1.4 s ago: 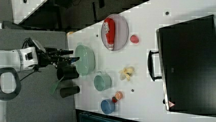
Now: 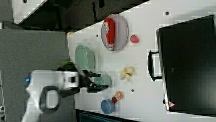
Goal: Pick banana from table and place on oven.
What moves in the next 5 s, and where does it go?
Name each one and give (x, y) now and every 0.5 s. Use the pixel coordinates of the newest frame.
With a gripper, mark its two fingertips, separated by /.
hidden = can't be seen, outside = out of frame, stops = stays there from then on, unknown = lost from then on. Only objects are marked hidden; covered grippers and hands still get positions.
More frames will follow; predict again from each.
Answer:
peeled toy banana: (127, 73) (127, 73) (127, 73) (125, 72) (123, 70) (121, 68) (115, 67) (110, 66) (106, 66) (122, 66) (148, 66)
black robot gripper: (101, 75)/(108, 87) (109, 69)/(117, 79) (117, 70)/(125, 79) (120, 70)/(127, 78) (119, 69)/(124, 75) (117, 68)/(122, 72) (111, 67)/(116, 72) (106, 66)/(111, 72) (101, 66)/(107, 72) (114, 67)/(122, 75) (136, 69)/(147, 79)

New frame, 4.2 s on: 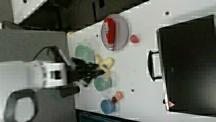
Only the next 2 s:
peeled toy banana: (104, 66) (130, 66) (156, 66) (182, 66) (183, 66)
black robot gripper: (100, 66)/(105, 72) (121, 67)/(130, 76) (143, 69)/(155, 80) (165, 71)/(180, 85) (116, 63)/(132, 75)

